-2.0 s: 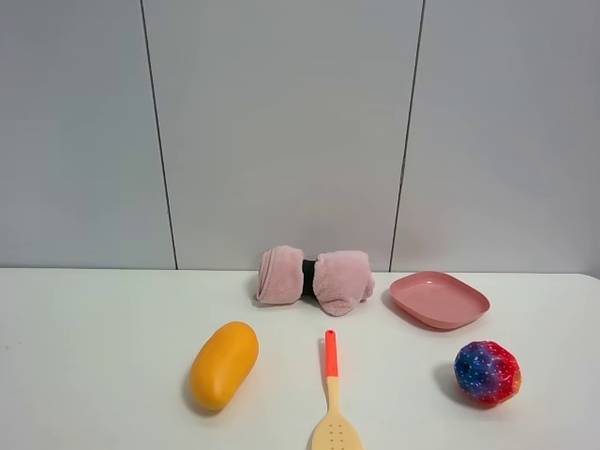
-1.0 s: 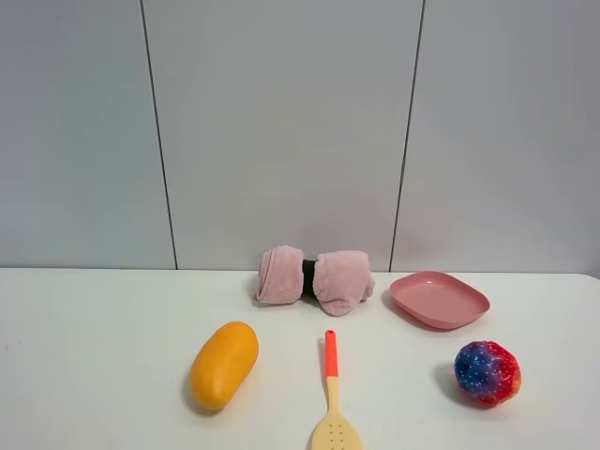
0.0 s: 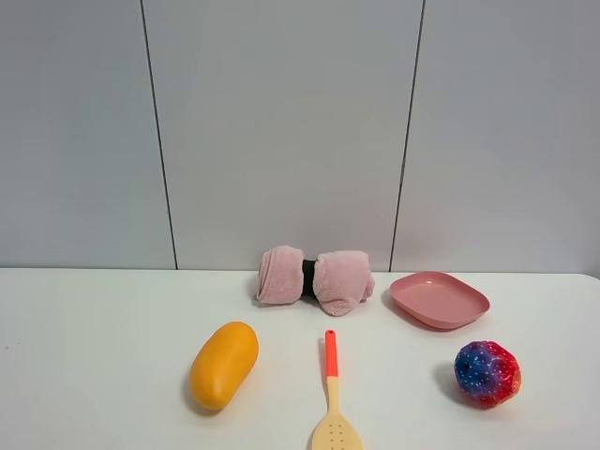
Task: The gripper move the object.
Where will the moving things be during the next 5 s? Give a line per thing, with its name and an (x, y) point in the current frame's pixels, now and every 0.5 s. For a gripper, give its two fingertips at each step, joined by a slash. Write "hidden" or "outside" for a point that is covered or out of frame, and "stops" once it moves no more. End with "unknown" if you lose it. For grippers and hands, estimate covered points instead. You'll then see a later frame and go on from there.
rolled pink towel with black band: (315, 279) (315, 279) (315, 279) (315, 279) (315, 279) (315, 279) (315, 279) (315, 279) (312, 278) (281, 243) (215, 192)
black robot gripper: outside outside (180, 128)/(186, 123) (226, 165)/(232, 160) (304, 225)/(309, 221) (310, 259)/(308, 252) (306, 286)/(306, 268) (310, 298)/(308, 279) (310, 298)/(307, 281) (281, 263)/(273, 250) (228, 214)/(203, 205)

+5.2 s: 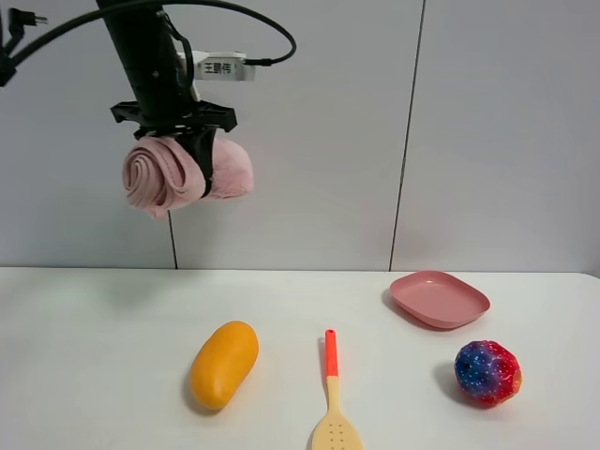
rolled pink towel with black band: (187, 173) (82, 232) (68, 319) (96, 339) (115, 368) (117, 374) stops
black robot gripper: (206, 196)/(174, 188) (110, 258)/(61, 249) (97, 333)/(42, 329) (127, 344)/(70, 346) (127, 341)/(58, 344) outside outside outside outside outside outside

